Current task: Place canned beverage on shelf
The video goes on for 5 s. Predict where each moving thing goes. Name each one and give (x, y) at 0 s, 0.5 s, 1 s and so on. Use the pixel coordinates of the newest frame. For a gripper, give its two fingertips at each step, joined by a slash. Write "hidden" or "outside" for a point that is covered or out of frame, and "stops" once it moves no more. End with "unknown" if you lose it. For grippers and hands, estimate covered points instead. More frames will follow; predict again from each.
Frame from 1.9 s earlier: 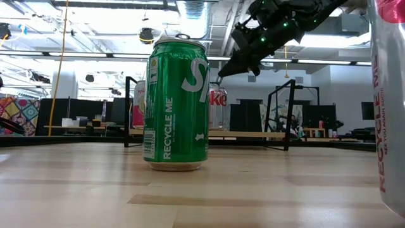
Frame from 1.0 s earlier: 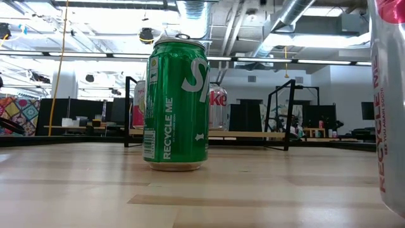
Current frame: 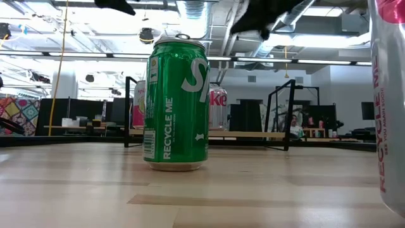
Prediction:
robot's left gripper: (136, 13)/(140, 0) (131, 19)/(134, 8) (131, 18)/(134, 8) (131, 18)/(134, 8) (131, 18)/(134, 8) (135, 14)/(129, 15) (150, 13)/outside outside outside outside outside
robot's right gripper: (232, 28)/(232, 28) (213, 78)/(213, 78) (220, 88)/(220, 88) (227, 72)/(227, 72) (248, 10)/(248, 10) outside outside outside outside outside outside

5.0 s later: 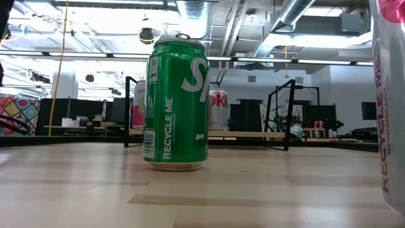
robot's left gripper: outside outside outside outside outside (134, 22)/outside (141, 53)/(154, 26) (148, 2)/outside (118, 3)/outside (120, 20)/outside (136, 30)/(141, 2)
robot's right gripper: outside outside outside outside outside (343, 5)/(337, 16) outside/(341, 10) outside outside outside outside/(339, 1)

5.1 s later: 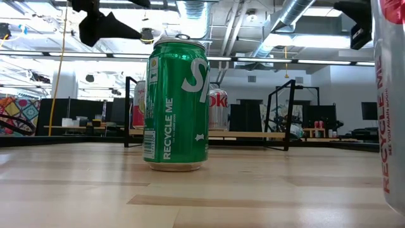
robot's left gripper: (141, 32)/(146, 3) (160, 24)/outside (113, 12)/outside (100, 25)/outside (101, 39)/outside (106, 16)/outside (90, 4)/outside (92, 23)/outside (95, 30)/(85, 2) stops
robot's right gripper: outside/(339, 1) (341, 8)/(334, 17) (335, 13)/(330, 23) (334, 15)/(329, 24) (335, 12)/(330, 22) outside outside (344, 3)/(339, 13) (340, 6)/(336, 15) outside/(330, 8) (337, 4)/(330, 15)

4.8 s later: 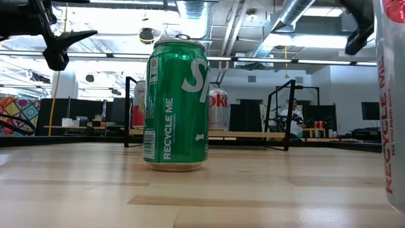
robot's left gripper: (96, 28)/(87, 1) (96, 32)/(88, 4) (97, 47)/(93, 22) (97, 39)/(92, 13) (97, 12)/outside outside outside outside outside outside (92, 11)/outside
robot's right gripper: outside (336, 5)/(329, 17) outside outside outside outside outside outside outside outside outside

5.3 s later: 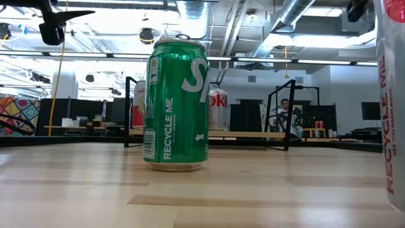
robot's left gripper: (95, 8)/outside outside outside outside outside outside outside outside outside outside outside

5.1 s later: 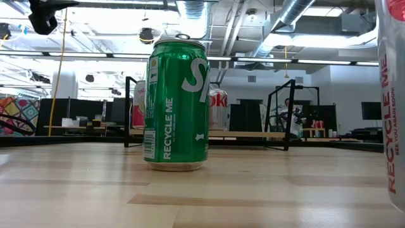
silver Diet Coke can: (392, 101) (399, 97) (378, 98) (330, 91) (274, 63) (239, 66) (227, 83) (223, 97) (221, 102) (221, 105) (224, 106)
robot's left gripper: outside (79, 1)/outside (79, 1)/outside (79, 3)/outside (79, 3)/outside (80, 7)/outside (82, 12)/outside (83, 15)/outside stops
robot's right gripper: outside outside/(398, 30) outside/(390, 56) (346, 36)/(310, 67) (273, 31)/(264, 51) (243, 44)/(241, 58) (230, 66)/(231, 75) (225, 72)/(227, 79) (222, 84)/(223, 91) (220, 86)/(222, 90) (218, 84)/(222, 90)

